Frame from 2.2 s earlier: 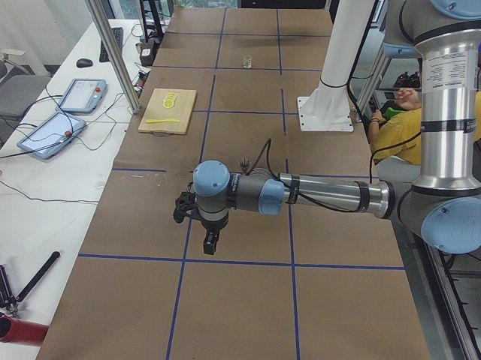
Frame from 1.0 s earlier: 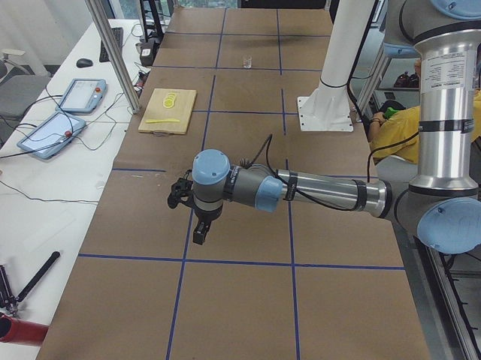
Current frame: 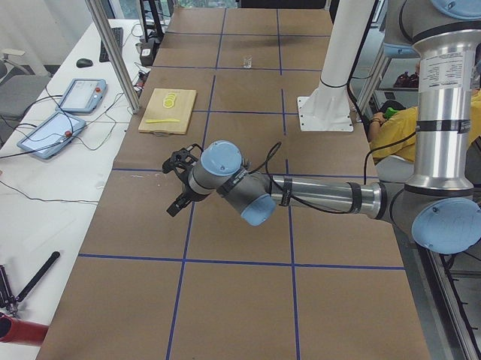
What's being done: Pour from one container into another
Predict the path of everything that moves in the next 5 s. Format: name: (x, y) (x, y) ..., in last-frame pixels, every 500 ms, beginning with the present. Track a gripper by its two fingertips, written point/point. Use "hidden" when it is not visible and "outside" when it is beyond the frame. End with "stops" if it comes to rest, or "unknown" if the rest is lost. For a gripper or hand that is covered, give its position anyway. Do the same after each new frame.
robot's left gripper: (174, 212)/(193, 194) (170, 194)/(191, 179) (182, 167)/(201, 152) (192, 154)/(207, 139) (207, 157)/(217, 141) (223, 162)/(230, 147) (234, 168)/(240, 153) (240, 175)/(245, 160) (241, 179)/(246, 165) (240, 177)/(242, 170) (240, 177)/(242, 171)

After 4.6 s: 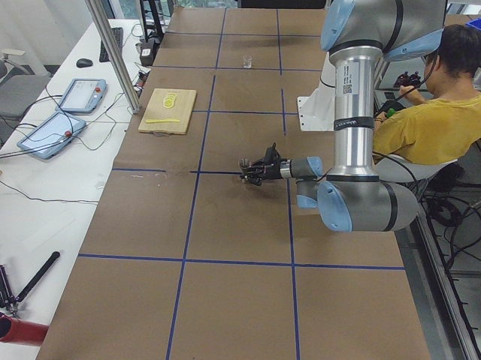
steel jigger: (244, 170) (244, 170) (244, 170) (244, 170) (244, 166) (244, 157) (248, 145) (254, 130) (259, 119) hidden hidden
robot's left gripper: (240, 177)/(242, 171) (240, 177)/(242, 171) (240, 176)/(242, 170) (240, 175)/(242, 170) (240, 172)/(241, 168) (239, 161)/(241, 158) (247, 142)/(250, 140) (258, 130)/(262, 128) (252, 117)/(256, 116) (243, 103)/(247, 102) (240, 93)/(244, 93)

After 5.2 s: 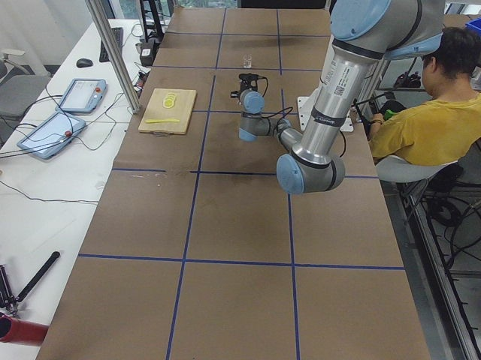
robot's right gripper: (233, 0)/outside (233, 1)/outside (234, 10)/(231, 4) (233, 23)/(230, 15) (236, 30)/(234, 22) (239, 42)/(238, 33) (241, 54)/(240, 44) (241, 59)/(241, 49) (241, 60)/(241, 51) (243, 63)/(243, 54) (243, 64)/(243, 56)

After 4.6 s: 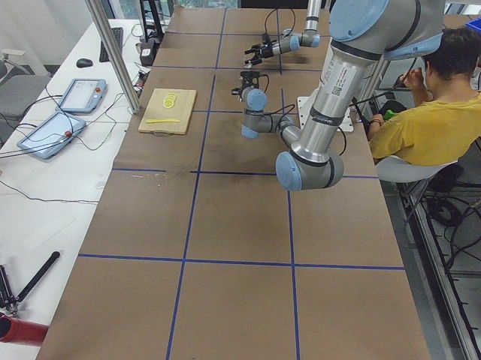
small clear glass beaker: (247, 61) (247, 61) (247, 61) (247, 61) (247, 60) (246, 59) (242, 55) (240, 55) (237, 56) stops
robot's right gripper: (243, 64)/(243, 55) (243, 65)/(243, 56) (243, 64)/(243, 57) (242, 64)/(242, 58) (243, 64)/(242, 59) (240, 61)/(239, 55) (236, 57)/(235, 51) (234, 56)/(233, 49) (231, 58)/(230, 51) (230, 61)/(228, 54) (229, 65)/(227, 56)

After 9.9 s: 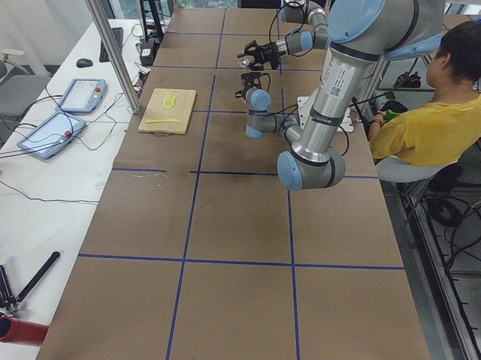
steel jigger: hidden hidden hidden hidden hidden hidden hidden hidden (236, 108) (232, 123) (228, 139)
small clear glass beaker: (244, 63) (244, 61) (244, 59) (244, 57) (243, 55) (241, 54) stops
robot's left gripper: (243, 92)/(247, 91) (243, 92)/(247, 91) (244, 92)/(247, 91) (244, 92)/(247, 91) (244, 93)/(247, 92) (244, 91)/(248, 91) (244, 89)/(248, 88) (239, 97)/(243, 96) (235, 114)/(239, 112) (222, 129)/(225, 126) (225, 142)/(227, 139)
robot's right gripper: (238, 65)/(235, 56) (238, 65)/(235, 56) (238, 64)/(235, 55) (239, 60)/(236, 50) (240, 58)/(236, 48) (238, 58)/(234, 48) (235, 55)/(232, 47) stops

